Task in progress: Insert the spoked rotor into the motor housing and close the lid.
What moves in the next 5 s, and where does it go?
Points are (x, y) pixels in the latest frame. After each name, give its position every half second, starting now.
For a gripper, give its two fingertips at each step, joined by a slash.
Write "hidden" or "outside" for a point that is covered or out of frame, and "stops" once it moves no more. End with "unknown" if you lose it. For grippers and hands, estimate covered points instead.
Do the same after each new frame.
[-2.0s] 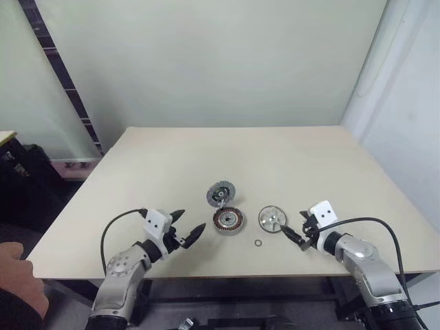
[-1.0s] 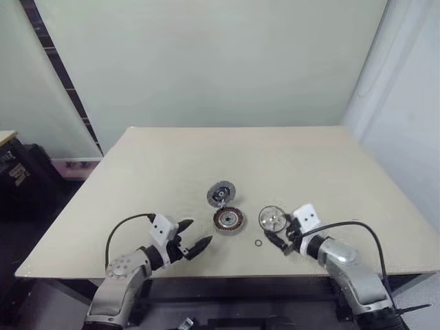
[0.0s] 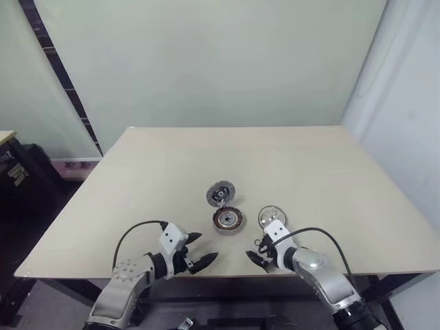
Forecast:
small metal ring: (258, 243) (257, 243) (252, 236) (233, 216) (226, 219) stops
left gripper: (202, 234)/(219, 253) (201, 236)/(217, 255) (200, 233)/(216, 252) (197, 226)/(214, 243) (192, 227)/(210, 244) (188, 226)/(206, 243) (187, 225)/(206, 243) (184, 226)/(202, 243) stops
right gripper: (245, 252)/(262, 237) (254, 245)/(258, 241) (250, 238)/(253, 235) (232, 216)/(234, 214) (224, 219)/(228, 217) (223, 221)/(226, 217) (222, 221)/(225, 218) (222, 221)/(225, 218) (222, 221)/(225, 218) (222, 221)/(225, 218) (218, 224)/(228, 215)

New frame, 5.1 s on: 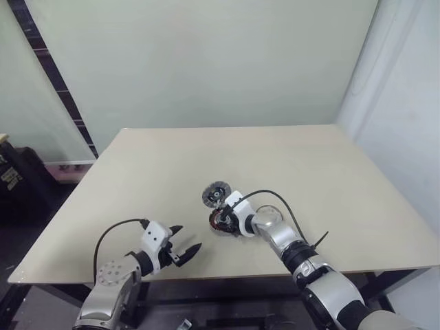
left gripper: (183, 226)/(202, 243) (183, 226)/(202, 243) (184, 225)/(202, 242) (184, 224)/(203, 241) (185, 225)/(204, 241) (186, 224)/(205, 241) (188, 221)/(207, 238) (190, 221)/(208, 238) (195, 220)/(213, 238) stops
right gripper: (217, 224)/(228, 214) (218, 222)/(227, 215) (222, 219)/(225, 217) (220, 219)/(223, 217) (217, 216)/(221, 213) (216, 214)/(220, 211) (225, 213)/(232, 209) (245, 190)/(263, 182) (268, 203)/(278, 203) (269, 213)/(277, 220) (266, 215)/(273, 220)

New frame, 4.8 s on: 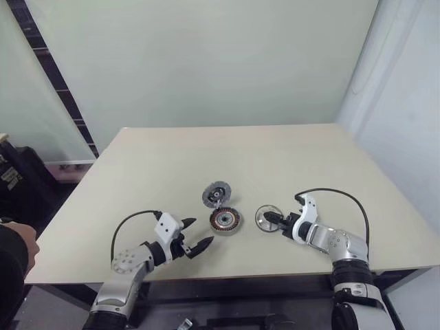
silver spoked rotor: (269, 219) (265, 213) (250, 201) (240, 207) (230, 212) (222, 216) (223, 218) stops
right gripper: (264, 214)/(273, 221) (270, 217)/(273, 219) (255, 205)/(258, 208) (244, 210)/(247, 213) (233, 215)/(236, 218) (224, 219)/(228, 221) (221, 213)/(225, 213) (219, 207)/(222, 206) (222, 217)/(225, 214) (223, 214)/(230, 208) (230, 228)/(234, 208)

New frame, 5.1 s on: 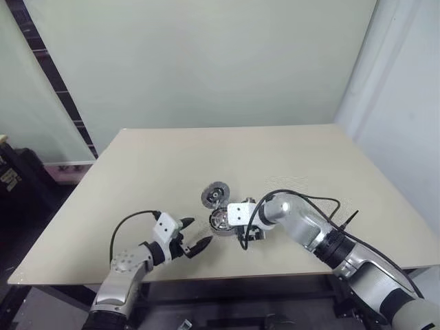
silver spoked rotor: (223, 219) (223, 219) (224, 218) (227, 218) (228, 225) (225, 236) stops
motor housing with copper coils: (225, 221) (225, 221) (225, 220) (228, 221) (229, 228) (226, 238) stops
round grey motor lid: (217, 195) (217, 195) (221, 196) (231, 199) (237, 204) (241, 214) (239, 213) (239, 213) (239, 213) (241, 213) (247, 216)
left gripper: (195, 219)/(212, 237) (196, 222)/(214, 239) (196, 223)/(214, 240) (195, 223)/(213, 240) (188, 225)/(207, 241) (172, 232)/(192, 244) (181, 233)/(201, 247) (192, 232)/(210, 247) (192, 234)/(210, 251) stops
right gripper: (232, 232)/(234, 209) (228, 241)/(228, 211) (227, 237)/(229, 208) (228, 236)/(230, 207) (225, 242)/(232, 213) (216, 250)/(234, 224) (216, 246)/(233, 221) (230, 258)/(232, 219) (225, 263)/(228, 221) (225, 250)/(229, 221) (222, 248)/(232, 221)

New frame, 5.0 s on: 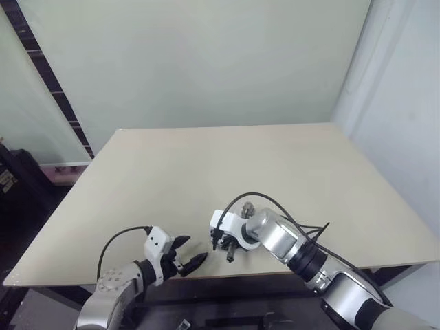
round grey motor lid: (247, 216) (247, 218) hidden (247, 218) (243, 221) (229, 232) stops
left gripper: (190, 237)/(208, 252) (190, 237)/(208, 253) (190, 235)/(208, 250) (191, 231)/(209, 248) (189, 228)/(207, 245) (187, 229)/(203, 245) (190, 232)/(197, 240) (192, 236)/(193, 238) stops
right gripper: (222, 248)/(232, 221) (212, 254)/(231, 217) (213, 241)/(230, 208) (250, 194)/(263, 178) (245, 218)/(256, 205) (221, 226)/(236, 210) (221, 224)/(233, 203) (225, 233)/(233, 212) (223, 239)/(230, 218) (220, 237)/(229, 218) (219, 235)/(229, 218)

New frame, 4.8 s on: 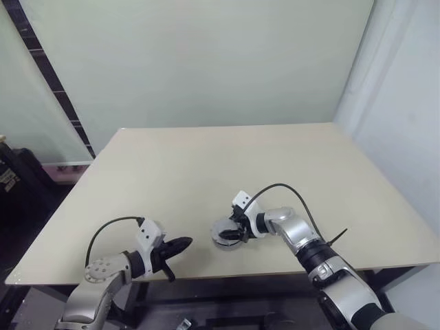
left gripper: (191, 238)/(192, 239) (192, 237)/(193, 239) (199, 234)/(201, 236) (207, 231)/(208, 233) (215, 229)/(217, 231) (218, 230)/(219, 232) (220, 231)/(221, 233) (222, 231)/(223, 233) (223, 230)/(224, 232) (221, 230)/(223, 232) (218, 230)/(219, 232)
right gripper: (219, 234)/(230, 217) (219, 237)/(229, 219) (219, 237)/(229, 219) (220, 237)/(228, 219) (220, 237)/(229, 219) (221, 238)/(231, 220) (224, 227)/(237, 212) (234, 215)/(250, 215) (237, 219)/(251, 230) (235, 222)/(248, 234) (238, 223)/(245, 231)

